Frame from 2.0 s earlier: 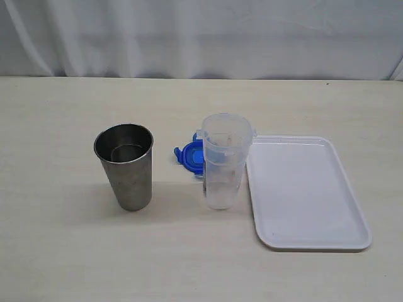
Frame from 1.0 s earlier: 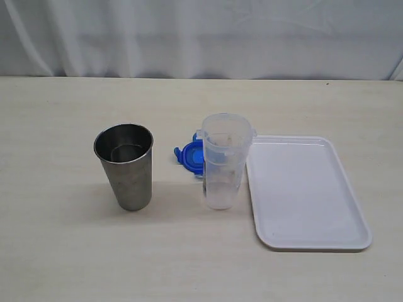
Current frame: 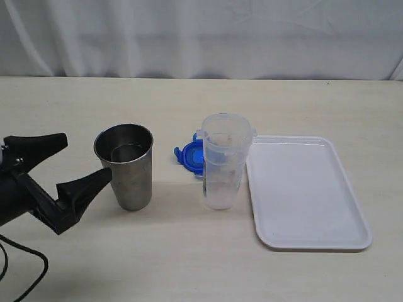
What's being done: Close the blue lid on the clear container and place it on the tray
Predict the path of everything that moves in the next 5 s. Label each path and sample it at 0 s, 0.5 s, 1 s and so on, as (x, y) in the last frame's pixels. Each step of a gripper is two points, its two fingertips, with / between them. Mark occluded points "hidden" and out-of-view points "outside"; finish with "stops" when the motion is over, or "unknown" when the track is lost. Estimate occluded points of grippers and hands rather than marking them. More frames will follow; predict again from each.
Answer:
stainless steel cup: (126, 165) (126, 165) (126, 165) (126, 165) (127, 165) (126, 164) (126, 163) (126, 162) (125, 160) (126, 160) (125, 143)
robot's left gripper: (69, 140)/(110, 172) (90, 160)/(125, 192) (95, 157)/(128, 189) (106, 158)/(136, 195) (112, 147)/(141, 181) (122, 146)/(152, 180) (121, 138)/(153, 170) (123, 131)/(155, 162) (125, 133)/(154, 160) (130, 135)/(154, 160) (128, 116)/(153, 144)

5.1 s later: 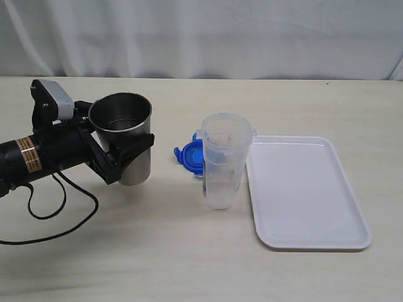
stainless steel cup: (124, 137) (130, 82) (181, 70) (187, 79) (194, 76) (203, 77) (208, 77) (210, 75) stops
robot's left gripper: (127, 111)/(153, 138) (136, 55)/(162, 80) (183, 44)/(211, 75) (191, 51)/(216, 85) (192, 47)/(219, 77) (205, 44)/(232, 75) (214, 53)/(234, 93) (215, 51)/(232, 95) (217, 48)/(230, 97) (219, 47)/(228, 97) (221, 47)/(227, 97)

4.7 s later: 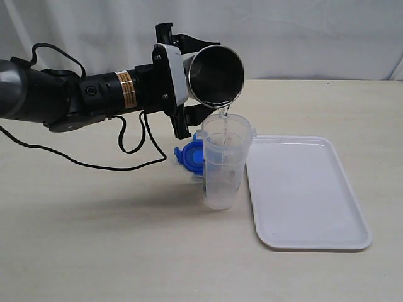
stainless steel cup: (212, 76) (212, 77) (213, 78) (213, 78) (203, 77) (189, 75) (148, 65) (64, 55) (21, 67) (35, 75) (39, 78)
robot's left gripper: (220, 47)/(227, 97) (221, 47)/(226, 97) (222, 47)/(225, 97) (223, 47)/(225, 96) (222, 46)/(226, 96) (212, 53)/(229, 97) (142, 42)/(175, 55) (28, 23)/(65, 28) (8, 50)/(43, 54) (29, 62)/(59, 66) (35, 64)/(65, 70)

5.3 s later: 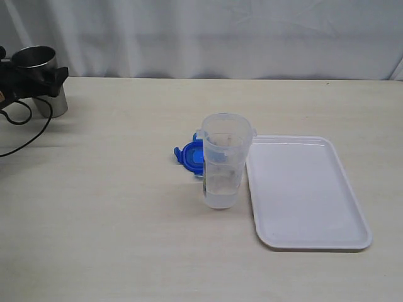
robot's left gripper: (31, 64)/(69, 71) (37, 73)/(73, 81) (21, 83)/(57, 87) (1, 89)/(44, 93) outside/(14, 81) (82, 91)/(90, 93) (143, 117)/(158, 119) (116, 54)/(129, 61) (160, 128)/(172, 127) (174, 147)/(187, 146) (172, 153)/(185, 152)

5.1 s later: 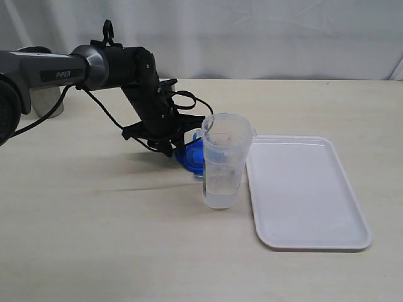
blue lid: (198, 156) (197, 157) (189, 153) (174, 122) (176, 72) (217, 51) (225, 49) hidden hidden hidden hidden
robot's left gripper: (174, 153)/(187, 151) (176, 156)/(187, 154) (177, 153)/(179, 152) (159, 109)/(160, 109) (165, 46)/(167, 47) (222, 24)/(223, 27) (210, 19)/(211, 21) (238, 45)/(239, 47) (236, 59)/(237, 61) (228, 70)/(228, 72) (236, 59)/(236, 61)

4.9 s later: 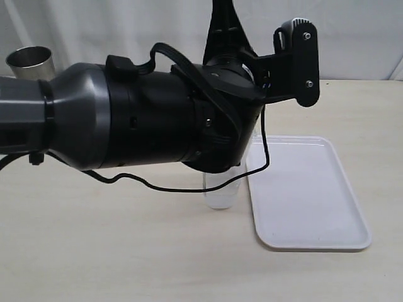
blue lid: hidden hidden hidden (208, 78) (200, 75) (215, 84) (228, 93) (231, 99) (234, 104) (232, 108) (229, 111)
robot's left gripper: (235, 58)/(235, 60) (242, 68)/(242, 70) (226, 57)/(226, 59) (218, 72)/(219, 75) (194, 62)/(195, 64) (218, 74)/(219, 76) (229, 79)/(230, 81) (226, 81)/(226, 84) (234, 92)/(235, 95) (236, 96)/(236, 99) (233, 100)/(234, 103)

